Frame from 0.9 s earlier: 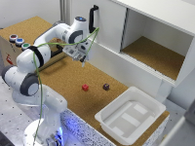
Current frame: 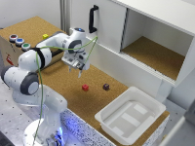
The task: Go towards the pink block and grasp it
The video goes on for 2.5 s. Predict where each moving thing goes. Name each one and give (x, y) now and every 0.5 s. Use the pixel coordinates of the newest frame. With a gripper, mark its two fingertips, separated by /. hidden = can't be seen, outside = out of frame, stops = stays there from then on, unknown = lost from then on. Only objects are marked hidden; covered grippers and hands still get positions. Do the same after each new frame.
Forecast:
white robot gripper: (70, 72)/(79, 77) (73, 76)/(82, 82) (76, 81)/(85, 87) (79, 85)/(87, 90) (81, 86)/(87, 90) (82, 86)/(87, 89)

